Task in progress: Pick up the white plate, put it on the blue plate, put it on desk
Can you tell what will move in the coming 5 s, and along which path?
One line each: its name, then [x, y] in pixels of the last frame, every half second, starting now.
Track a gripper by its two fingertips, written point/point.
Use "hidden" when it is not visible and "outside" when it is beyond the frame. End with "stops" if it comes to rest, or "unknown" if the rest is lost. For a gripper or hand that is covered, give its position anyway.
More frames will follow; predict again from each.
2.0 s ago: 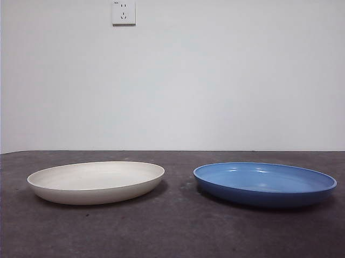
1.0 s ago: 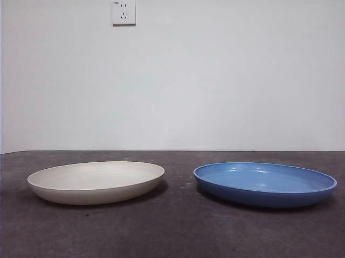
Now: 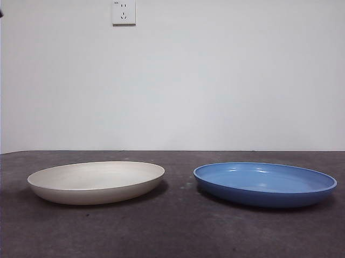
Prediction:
white plate: [96, 183] [96, 183] [96, 183] [96, 183] [96, 183] [96, 183] [91, 188] [100, 167] [159, 101] [222, 124] [260, 160]
left gripper: [0, 46]/[2, 15] [2, 62]/[25, 35] [11, 118]/[53, 98] [25, 167]/[66, 154] [30, 179]/[62, 169] [30, 183]/[48, 177] [35, 180]/[40, 180] [44, 150]/[48, 150] [102, 94]/[106, 95] [159, 114]/[163, 115] [193, 144]/[197, 145]

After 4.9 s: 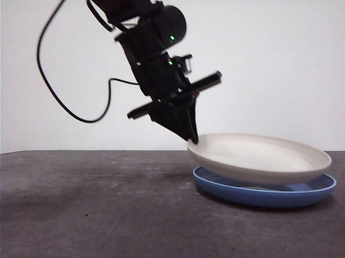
white plate: [259, 159] [267, 170] [263, 175] stops
left gripper: [192, 142]/[196, 143] [199, 158]/[203, 158] [195, 154]/[214, 150] [187, 135]/[206, 129] [166, 59]/[184, 50] [112, 33]/[130, 20] [95, 14]/[113, 2] [93, 11]/[111, 0] stops
right gripper: outside outside outside outside outside outside outside [342, 59]/[344, 70] [315, 122]/[344, 130] [305, 168]/[340, 175] [309, 182]/[331, 184]

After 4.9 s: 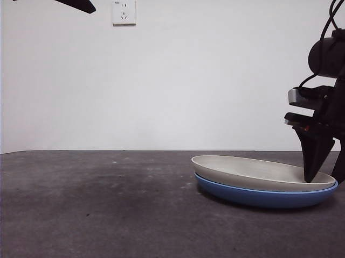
white plate: [264, 175] [262, 176] [259, 170] [234, 147] [206, 133] [171, 161] [168, 171] [170, 173] stops
blue plate: [266, 186] [265, 186] [262, 179] [238, 155] [209, 141] [175, 169] [171, 179] [172, 181] stops
right gripper: [308, 182]/[334, 184] [313, 182]/[319, 182] [310, 166]/[316, 166] [286, 141]/[292, 140] [259, 127]/[264, 126] [227, 155]/[232, 155] [224, 170]/[229, 170] [219, 155]/[238, 162] [226, 118]/[252, 130] [254, 58]/[281, 77] [281, 13]/[307, 40]

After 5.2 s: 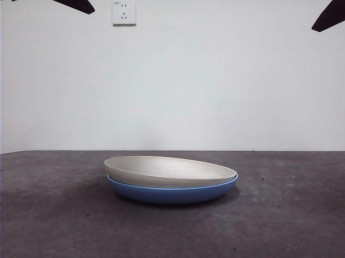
left gripper: [92, 12]/[110, 0] [95, 7]/[106, 0] [97, 1]/[101, 0] [97, 1]/[100, 0] outside outside outside outside outside outside outside
right gripper: [288, 0]/[314, 29] [297, 0]/[312, 25] [292, 5]/[296, 11] [287, 4]/[291, 9] stops

